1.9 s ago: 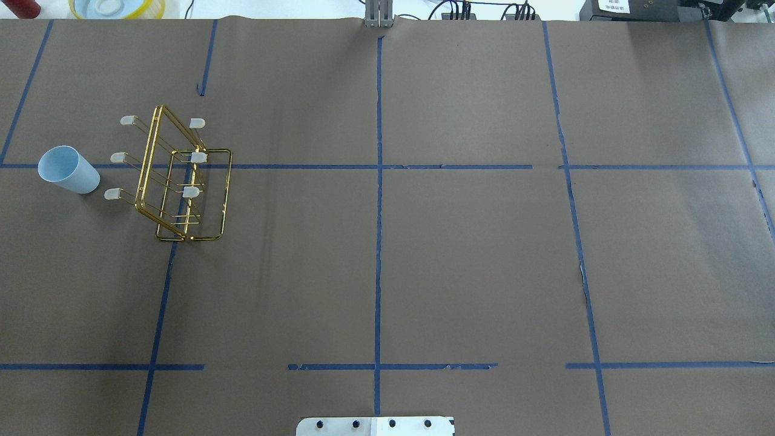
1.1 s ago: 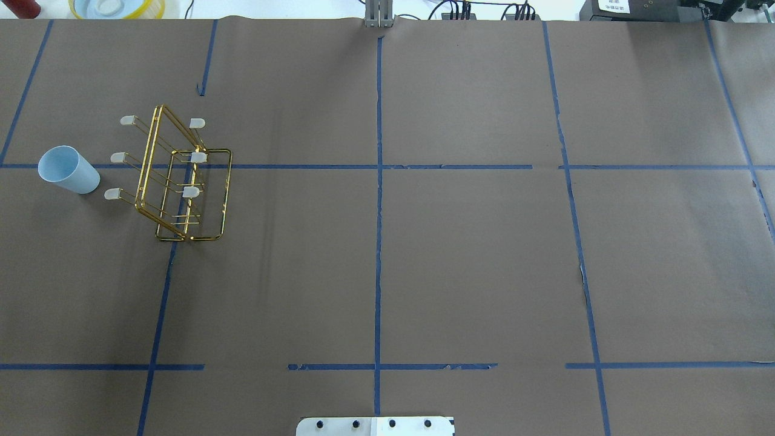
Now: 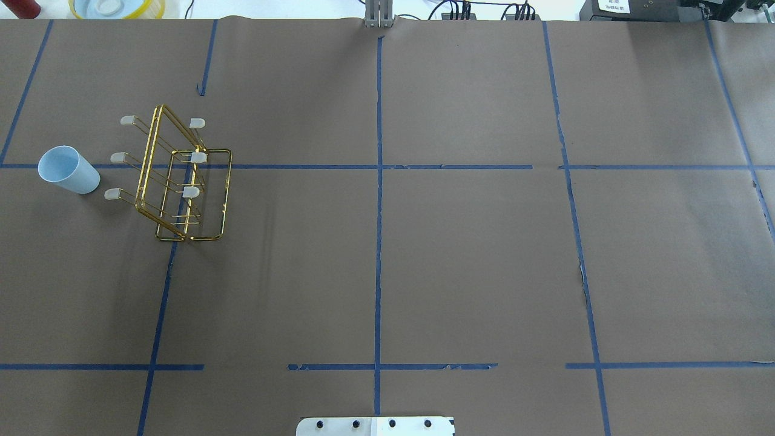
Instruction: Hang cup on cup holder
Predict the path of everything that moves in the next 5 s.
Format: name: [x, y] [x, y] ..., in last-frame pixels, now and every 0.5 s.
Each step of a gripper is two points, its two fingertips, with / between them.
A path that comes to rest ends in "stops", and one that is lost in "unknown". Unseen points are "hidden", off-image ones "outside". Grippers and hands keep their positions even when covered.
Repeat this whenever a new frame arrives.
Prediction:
robot's left gripper: outside outside/[20, 152] [21, 195]/[72, 181] [21, 185]/[70, 171] [28, 191]/[75, 176] [27, 191]/[75, 178] [41, 189]/[88, 176] [47, 188]/[93, 176] [45, 190]/[91, 177] [43, 191]/[90, 178] [51, 188]/[96, 175]

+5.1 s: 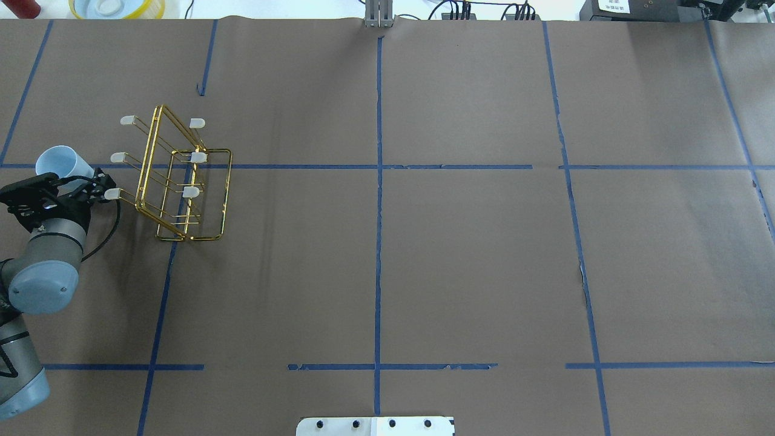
light blue cup: [67, 170] [66, 169] [65, 168] [64, 166] [61, 162] [55, 153] [31, 131] [10, 125] [5, 120] [3, 114] [5, 108]
robot's left gripper: [52, 188]/[97, 175] [49, 188]/[94, 175] [48, 186]/[93, 173] [51, 179]/[94, 166] [52, 175]/[92, 163] [54, 165]/[85, 155] [26, 141]/[60, 132] outside/[29, 118] outside/[5, 98] [7, 110]/outside [23, 107]/outside

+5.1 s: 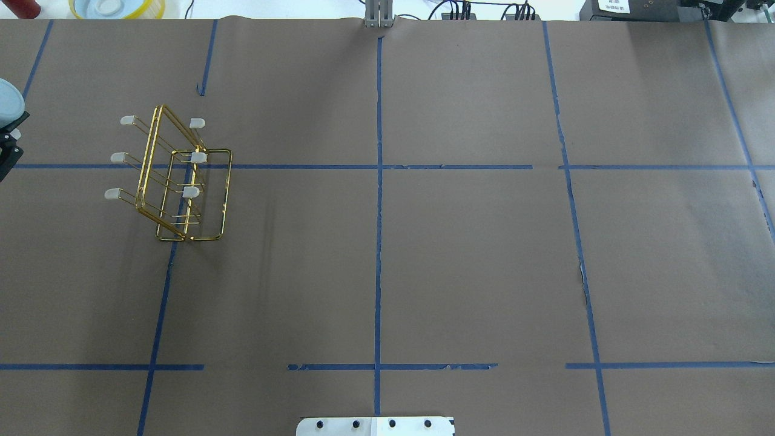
light blue cup: [6, 107] [15, 120] [24, 134] [47, 143] [66, 143] [85, 149] [90, 158] [98, 168] [111, 186] [125, 203] [127, 205]
robot's left gripper: [30, 108]/outside [54, 118]/[4, 89] [66, 124]/[15, 110] [80, 129]/[35, 124] [100, 128]/[60, 128] [112, 133]/[74, 135] [118, 144]/[81, 145] [122, 152]/[85, 153] [123, 159]/[71, 159] [113, 156]/[55, 153] [102, 161]/[35, 135]

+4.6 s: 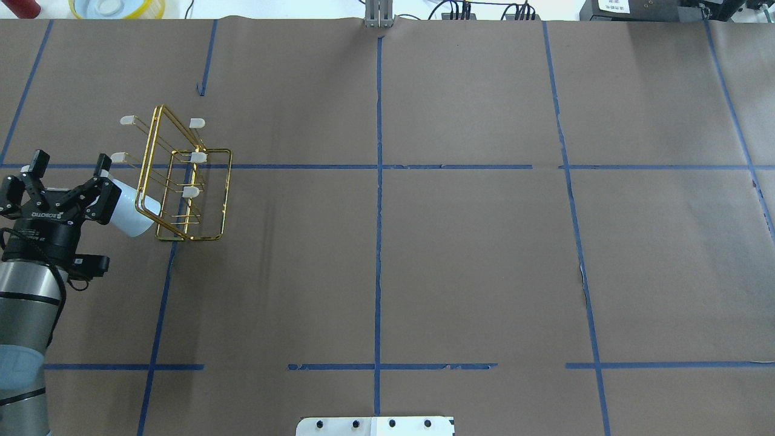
robot's left gripper: [109, 156]/[50, 150] [102, 162]/[36, 132] [70, 141]/[18, 93] outside outside outside outside outside outside outside outside

